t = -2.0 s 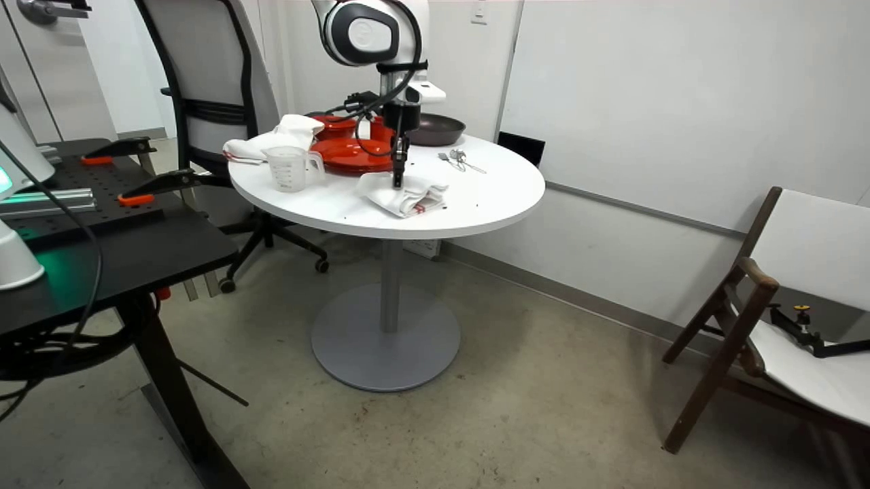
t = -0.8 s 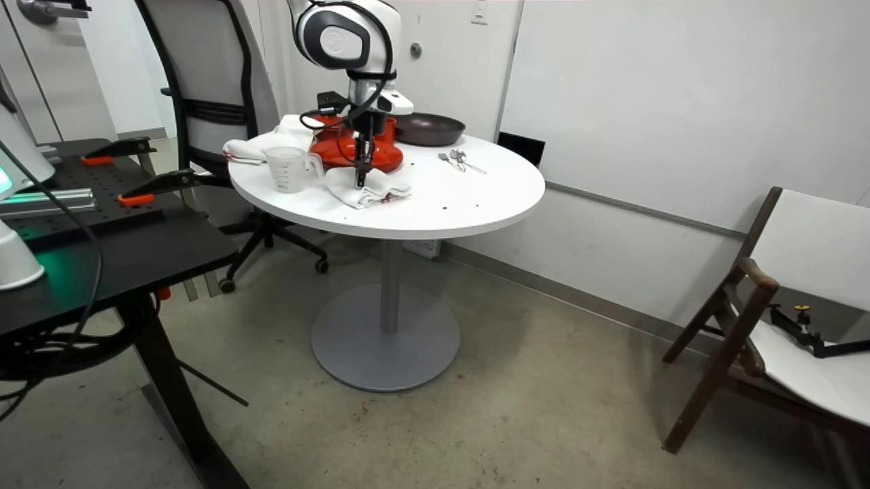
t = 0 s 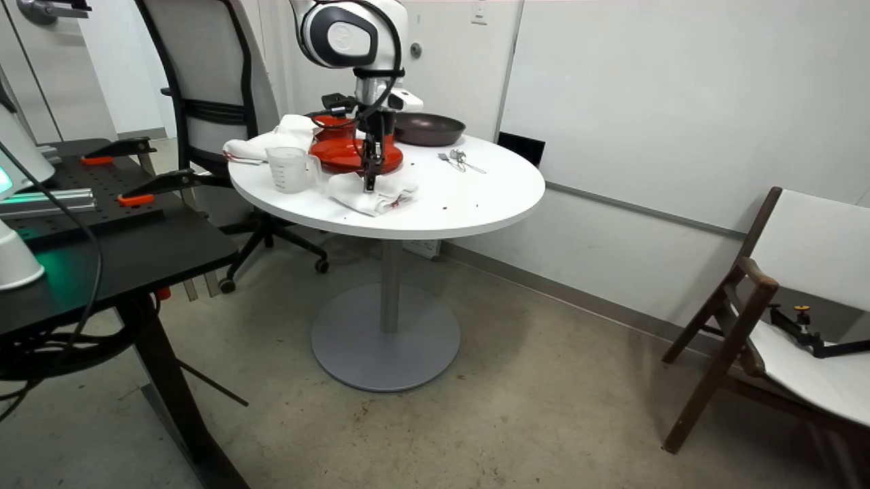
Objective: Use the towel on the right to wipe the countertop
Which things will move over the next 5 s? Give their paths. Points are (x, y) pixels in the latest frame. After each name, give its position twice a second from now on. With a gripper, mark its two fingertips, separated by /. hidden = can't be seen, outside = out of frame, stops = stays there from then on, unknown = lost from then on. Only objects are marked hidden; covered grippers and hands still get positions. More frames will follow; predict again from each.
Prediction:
white towel with red stripes: (372, 193) (391, 193) (385, 194) (364, 191) (359, 190) (360, 190) (365, 196) (372, 200) (366, 202) (358, 204) (356, 203)
gripper: (370, 191)/(369, 190) (392, 186)/(392, 185) (381, 191)/(381, 190) (354, 200)/(354, 199) (349, 199)/(349, 198) (354, 200)/(354, 200) (361, 202)/(361, 202) (371, 201)/(371, 200) (359, 209)/(359, 208) (339, 206)/(340, 206) (336, 205)/(337, 205)

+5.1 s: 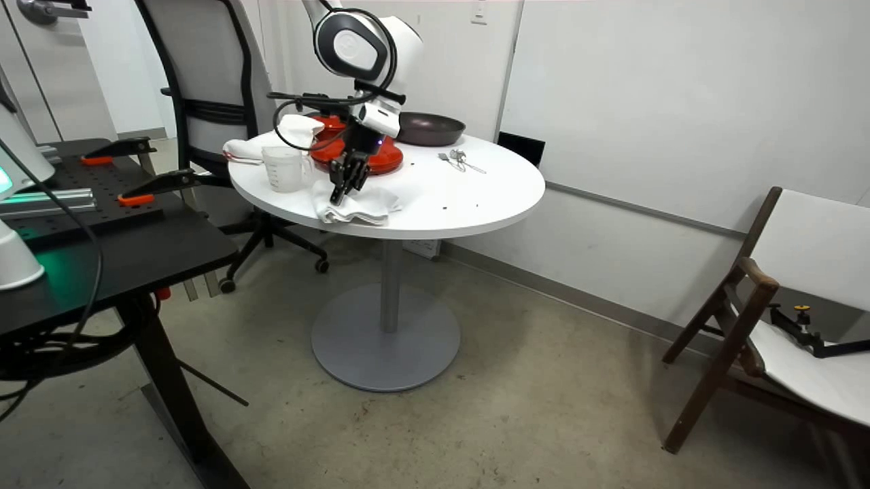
white towel with red stripes: (356, 202) (359, 200) (366, 195) (379, 192) (384, 191) (373, 193) (360, 194) (353, 195) (363, 194) (377, 190) (378, 185)
gripper: (335, 204)/(337, 204) (335, 198)/(337, 198) (341, 194)/(343, 194) (369, 190)/(370, 189) (392, 182)/(393, 181) (382, 194)/(382, 193) (345, 202)/(345, 202) (340, 200)/(340, 200) (369, 191)/(369, 191) (377, 184)/(377, 183) (376, 176)/(376, 175)

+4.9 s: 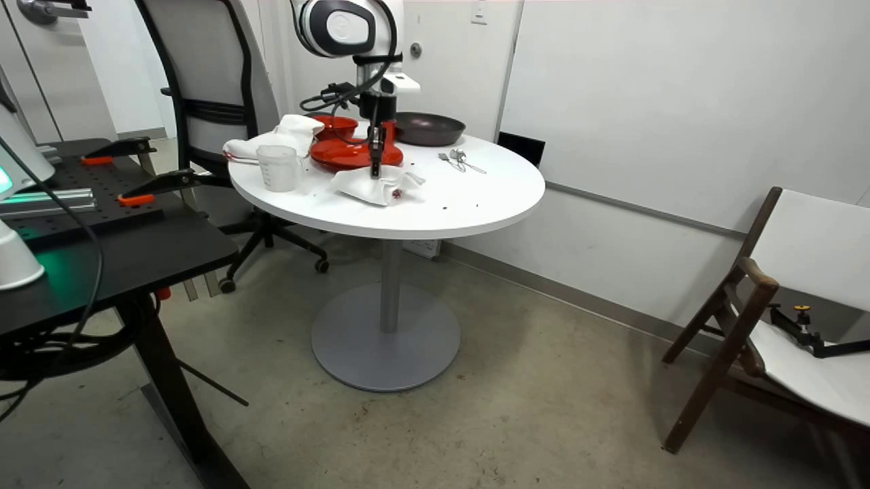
white towel with red stripes: (377, 185) (381, 186) (395, 186) (407, 190) stops
gripper: (376, 177)/(376, 176) (378, 178)/(378, 178) (395, 178)/(395, 177) (412, 178)/(412, 177) (413, 189)/(413, 183) (419, 178)/(417, 167) (406, 142)/(405, 131) (361, 117)/(356, 107) (329, 113)/(318, 102) (325, 113)/(304, 105) (323, 111)/(301, 104)

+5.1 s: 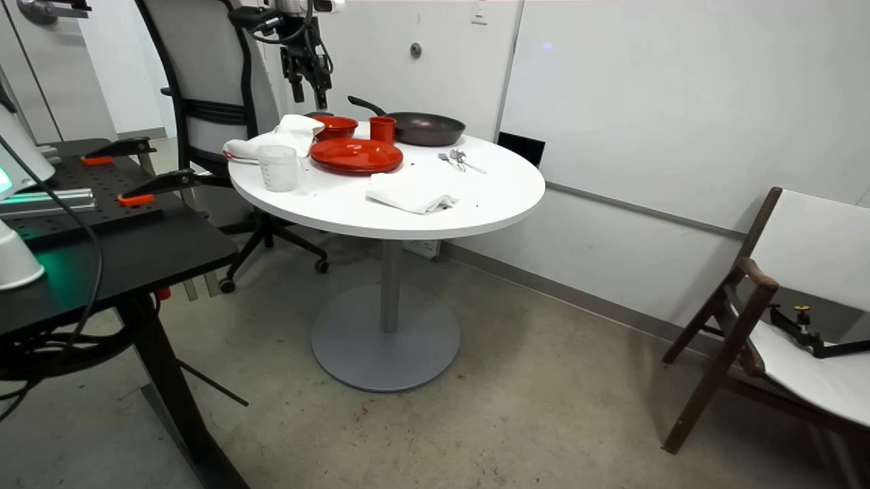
gripper: (322, 110)/(301, 103) (303, 111)/(285, 103) (297, 110)/(282, 101) stops

